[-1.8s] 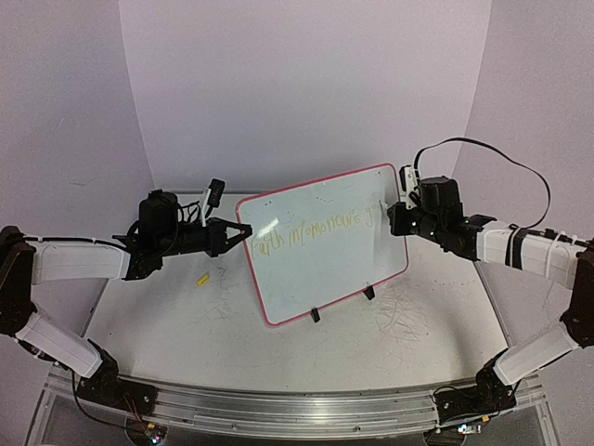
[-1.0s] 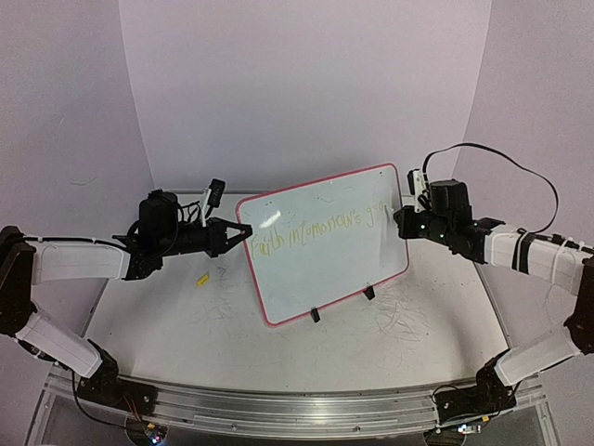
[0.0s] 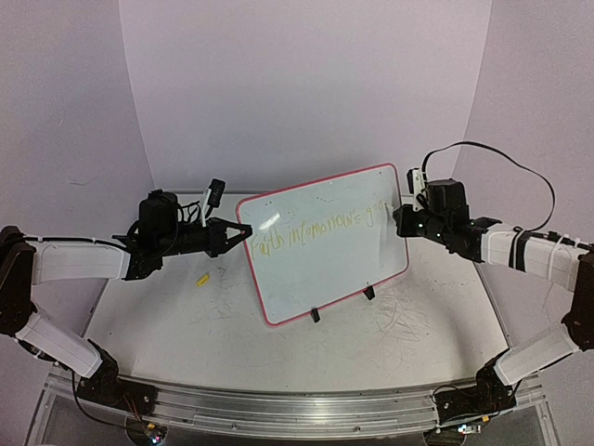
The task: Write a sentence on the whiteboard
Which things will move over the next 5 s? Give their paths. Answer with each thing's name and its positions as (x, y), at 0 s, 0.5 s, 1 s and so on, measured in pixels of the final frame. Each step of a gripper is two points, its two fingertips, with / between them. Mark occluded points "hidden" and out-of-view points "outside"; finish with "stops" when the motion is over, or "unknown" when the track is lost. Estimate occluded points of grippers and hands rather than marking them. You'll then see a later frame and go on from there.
white-barrelled marker: (398, 216) (397, 219) (397, 210) (398, 216) (403, 215) (403, 215) (410, 214) (425, 207) (411, 217) stops
right gripper: (393, 215)/(396, 211) (393, 219)/(396, 215) (392, 209)/(396, 206) (393, 215)/(397, 211) (397, 214)/(401, 211) (398, 214)/(402, 211) (405, 213)/(409, 209) (419, 206)/(424, 202) (405, 216)/(409, 211) stops

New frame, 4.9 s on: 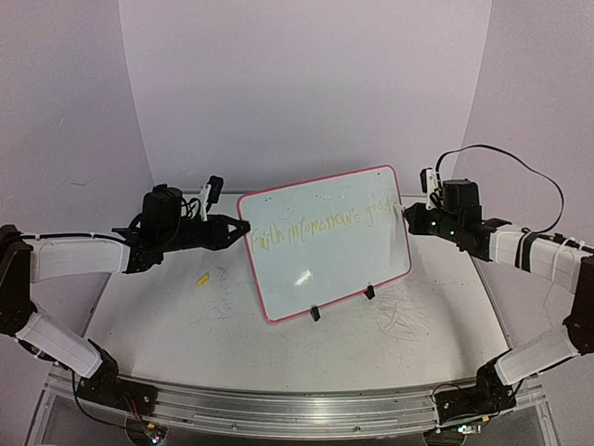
white-barrelled marker: (409, 216) (406, 217) (420, 206) (427, 203) (419, 213) (421, 209) (421, 209) (402, 214) (302, 205) (212, 191) (214, 190)
yellow marker cap: (202, 280) (202, 280) (202, 280) (202, 280) (202, 280) (202, 280) (202, 280) (189, 249) (181, 197) (183, 165) (188, 168)
left gripper: (250, 229)/(248, 223) (248, 229)/(247, 223) (247, 228)/(246, 222) (225, 242)/(220, 229) (200, 266)/(192, 243) (213, 279)/(211, 254) (209, 281)/(212, 266) (191, 247)/(191, 241) (182, 196)/(180, 190) (182, 167)/(181, 158) (187, 171)/(186, 162)
right gripper: (403, 215)/(407, 210) (400, 216)/(404, 211) (414, 206)/(418, 201) (420, 203)/(424, 198) (411, 213)/(415, 208) (413, 209)/(417, 204) (412, 209)/(416, 205) (393, 215)/(397, 209) (293, 206)/(297, 200) (202, 192)/(207, 186) (204, 191)/(209, 186)

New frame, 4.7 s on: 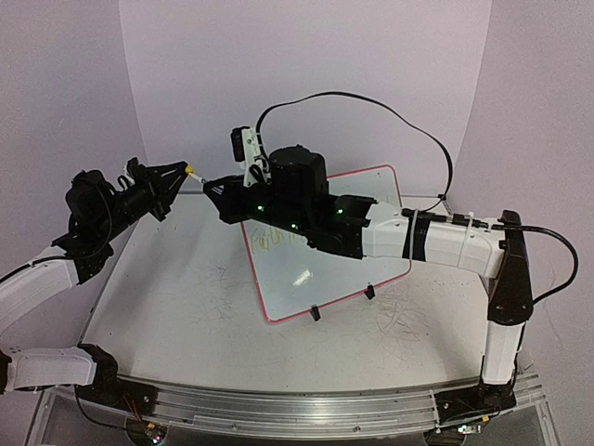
white-barrelled marker: (212, 187) (216, 194) (218, 194) (217, 190) (215, 187) (215, 187) (213, 186) (210, 184) (201, 180) (194, 175) (208, 171)
left gripper: (187, 172)/(186, 164) (187, 170)/(186, 161) (187, 170)/(186, 161) (187, 170)/(186, 161) (187, 171)/(187, 162) (187, 172)/(187, 162) (187, 171)/(186, 162) (187, 170)/(186, 161) (184, 168)/(182, 159) (180, 163)/(177, 155) (187, 163)/(183, 156)
right gripper: (202, 188)/(207, 182) (206, 195)/(210, 189) (210, 195)/(213, 190) (208, 191)/(213, 186) (208, 187)/(212, 181) (207, 187)/(212, 182) (205, 186)/(209, 181) (201, 184)/(206, 179) (192, 180)/(197, 174) (185, 173)/(191, 167) (196, 172)/(200, 166)

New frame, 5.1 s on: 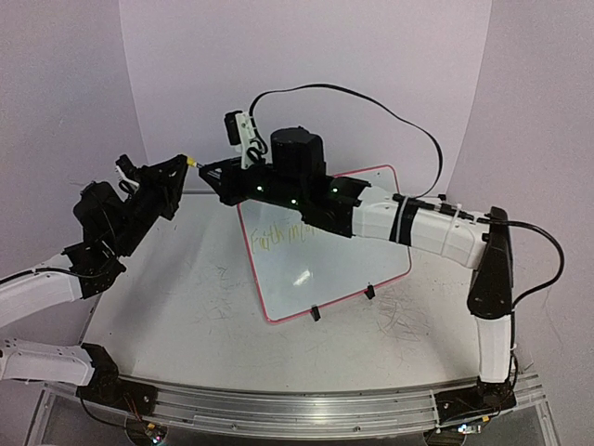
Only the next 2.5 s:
white-barrelled marker: (211, 171) (413, 158) hidden hidden (429, 310) (430, 309)
yellow marker cap: (190, 161) (397, 140) hidden hidden hidden (432, 291)
left gripper: (188, 164)/(185, 156) (192, 160)/(195, 136) (200, 144)/(201, 135) (200, 145)/(199, 136) (195, 138)/(192, 130) (156, 81)/(152, 72)
right gripper: (199, 172)/(202, 165) (403, 156)/(408, 151) (434, 278)/(438, 274) (431, 289)/(436, 286) (438, 280)/(444, 278) (516, 138)/(520, 132)

